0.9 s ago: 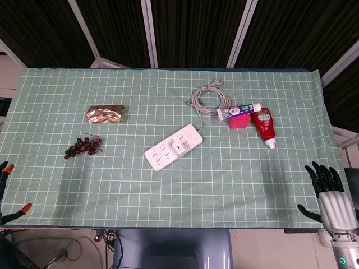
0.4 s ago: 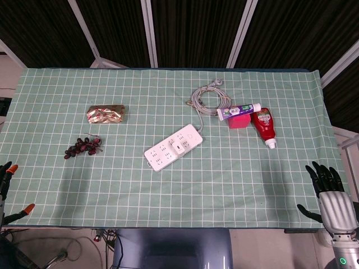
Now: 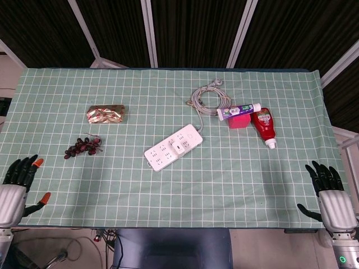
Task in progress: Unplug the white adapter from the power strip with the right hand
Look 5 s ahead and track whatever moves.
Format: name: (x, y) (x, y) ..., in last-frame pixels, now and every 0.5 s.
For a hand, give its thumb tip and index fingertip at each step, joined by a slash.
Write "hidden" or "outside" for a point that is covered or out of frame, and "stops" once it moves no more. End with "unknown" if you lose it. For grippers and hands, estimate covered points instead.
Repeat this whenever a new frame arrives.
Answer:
left robot hand: (49, 193)/(42, 160) (103, 177)/(114, 151) (135, 176)/(148, 156) (148, 174)/(161, 158) (149, 175)/(162, 160) stops
right robot hand: (298, 205)/(306, 165) (285, 191)/(289, 150) (267, 175)/(265, 135) (247, 165)/(239, 125) (225, 165)/(211, 128) (211, 167)/(194, 135) (196, 161)/(179, 134) (188, 159)/(173, 135) (184, 158)/(172, 138) (182, 156)/(171, 138) (181, 154)/(171, 138)

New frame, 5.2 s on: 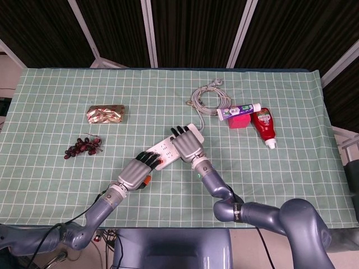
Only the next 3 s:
left robot hand: (150, 177)/(162, 161) (150, 177)/(162, 162) (150, 177)/(161, 162) (149, 177)/(161, 162) (148, 174)/(160, 157) (137, 157)/(146, 135) (108, 155)/(112, 126)
right robot hand: (180, 154)/(171, 138) (179, 152)/(170, 139) (179, 151)/(169, 137) (179, 149)/(170, 135) (184, 144)/(175, 129) (204, 144)/(197, 129) (229, 152)/(225, 136)

